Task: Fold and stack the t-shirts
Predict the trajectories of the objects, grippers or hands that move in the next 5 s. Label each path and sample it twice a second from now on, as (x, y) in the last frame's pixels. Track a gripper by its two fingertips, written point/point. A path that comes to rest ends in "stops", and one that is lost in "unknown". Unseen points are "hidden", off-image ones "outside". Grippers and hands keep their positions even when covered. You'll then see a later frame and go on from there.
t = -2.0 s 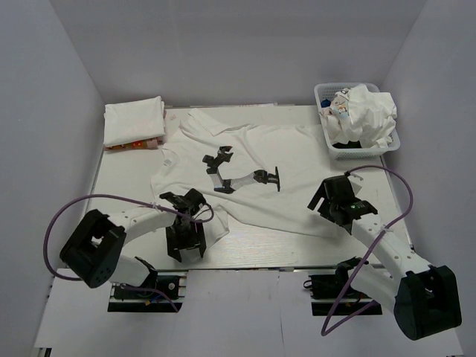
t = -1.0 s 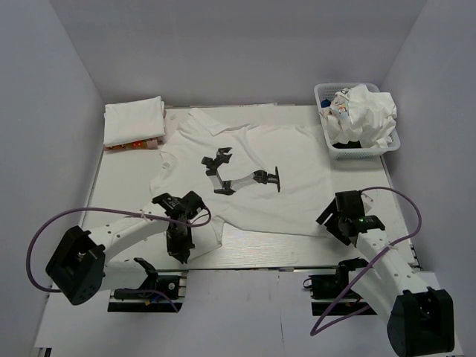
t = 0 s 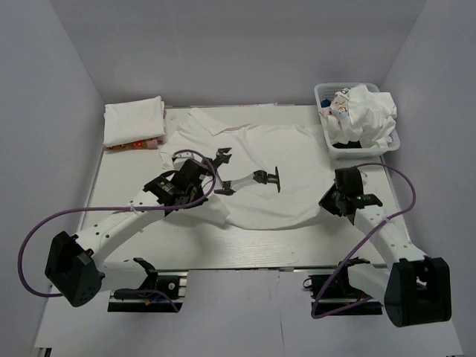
white t-shirt with robot print: (246, 172) (246, 161) (244, 157) (244, 157) (244, 157) (241, 154) (240, 153) (239, 152) (241, 157) (240, 187) (240, 189)
robot's left gripper: (200, 199)/(200, 199) (193, 161)/(193, 161) (183, 145)/(194, 142) (178, 143)/(200, 138) (179, 174)/(200, 167) (174, 174)/(195, 167) (174, 175)/(195, 168) (178, 174)/(199, 167) (176, 182)/(197, 174) (166, 210)/(187, 198) (165, 178)/(186, 166)
robot's right gripper: (322, 204)/(322, 204) (322, 174)/(322, 174) (318, 158)/(328, 163) (295, 166)/(316, 173) (285, 178)/(305, 183) (282, 155)/(302, 160) (281, 143)/(301, 146) (294, 167)/(315, 170) (299, 180)/(319, 187) (304, 217)/(324, 228) (278, 209)/(298, 213)

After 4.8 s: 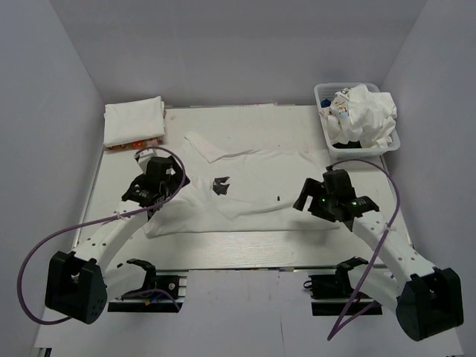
white t-shirt with robot print: (240, 189) (240, 189) (240, 189) (240, 189) (240, 189) (240, 188) (240, 188) (239, 189) (240, 193) (242, 198) (243, 200)
robot's left gripper: (163, 189)/(184, 177) (169, 173)/(190, 162) (172, 143)/(191, 134) (182, 137)/(195, 133) (190, 133)/(190, 133) (187, 133)/(187, 133) (183, 138)/(183, 138) (181, 144)/(181, 144) (175, 157)/(175, 157) (169, 186)/(169, 186) (174, 219)/(182, 214)
robot's right gripper: (294, 206)/(315, 213) (268, 200)/(288, 205) (277, 171)/(298, 178) (290, 167)/(312, 175) (299, 161)/(320, 169) (296, 144)/(316, 152) (299, 143)/(317, 152) (306, 152)/(310, 154) (311, 157)/(311, 157) (316, 166)/(316, 166) (316, 178)/(321, 180)

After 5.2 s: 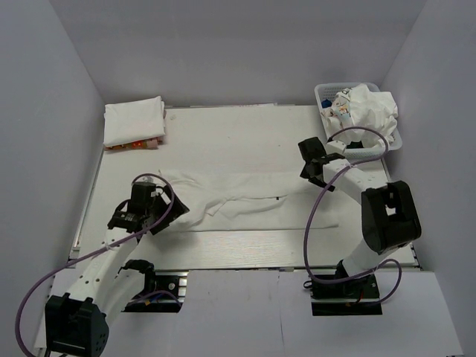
white t-shirt with robot print: (244, 201) (244, 200) (250, 183) (245, 184) stops
robot's left gripper: (169, 223)/(188, 209) (186, 192)/(203, 180) (214, 129)/(229, 120) (251, 120)/(263, 117) (244, 122)/(259, 119) (189, 171)/(209, 168) (186, 186)/(206, 180) (185, 188)/(205, 181) (192, 198)/(211, 192) (203, 251)/(219, 247) (211, 252)/(216, 251)
robot's right gripper: (312, 177)/(330, 185) (293, 175)/(314, 182) (275, 206)/(294, 212) (239, 251)/(254, 240) (236, 234)/(253, 223) (249, 223)/(255, 221) (251, 224)/(251, 224) (244, 215)/(244, 215) (234, 223)/(255, 216) (258, 259)/(277, 252) (263, 261)/(267, 260)

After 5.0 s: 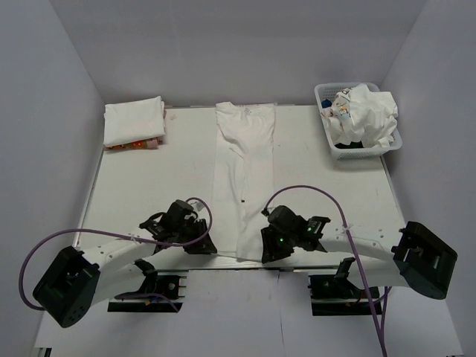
white t-shirt with robot print: (242, 183) (242, 180) (244, 161) (245, 153) (244, 150) (244, 150) (244, 150) (243, 154) (242, 160) (239, 171) (237, 165)
robot's left gripper: (211, 252)/(216, 251) (215, 242)/(215, 242) (225, 183)/(225, 183) (223, 155)/(223, 155) (225, 150)/(225, 150) (210, 150)/(230, 146) (199, 185)/(220, 180) (214, 187)/(215, 187) (215, 195)/(215, 195) (212, 181)/(212, 181) (208, 143)/(208, 143)
robot's right gripper: (262, 261)/(267, 259) (263, 247)/(263, 247) (263, 187)/(263, 187) (266, 159)/(266, 159) (262, 151)/(262, 151) (253, 151)/(273, 153) (260, 184)/(280, 187) (266, 191)/(271, 193) (271, 198)/(271, 198) (270, 184)/(270, 184) (266, 145)/(266, 145)

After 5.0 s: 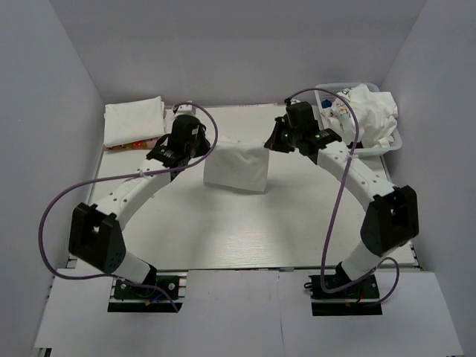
white t-shirt with robot print: (237, 165) (237, 161) (237, 160) (237, 159) (237, 159) (228, 156) (200, 144) (172, 129) (154, 116) (148, 107) (147, 114)
robot's left gripper: (208, 143)/(208, 143) (210, 134)/(210, 134) (200, 135)/(220, 130) (201, 157)/(221, 157) (208, 150)/(220, 150) (211, 146)/(211, 146) (186, 118)/(186, 118) (155, 97)/(155, 97) (143, 90)/(143, 90) (132, 77)/(132, 77) (126, 88)/(126, 88)
robot's right gripper: (266, 145)/(266, 145) (266, 135)/(266, 135) (261, 130)/(278, 137) (268, 150)/(285, 156) (268, 154)/(286, 159) (273, 159)/(292, 163) (280, 162)/(299, 166) (281, 160)/(301, 164) (280, 159)/(300, 163) (278, 157)/(297, 162) (275, 156)/(294, 161)

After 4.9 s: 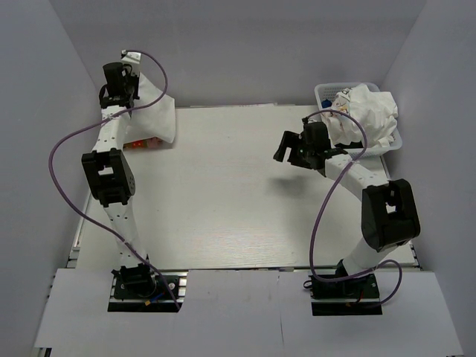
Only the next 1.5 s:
white t-shirt with robot print: (149, 113) (140, 117) stops
robot's left gripper: (130, 86)/(130, 86) (113, 104)/(113, 104) (110, 106)/(110, 106) (96, 102)/(113, 103)

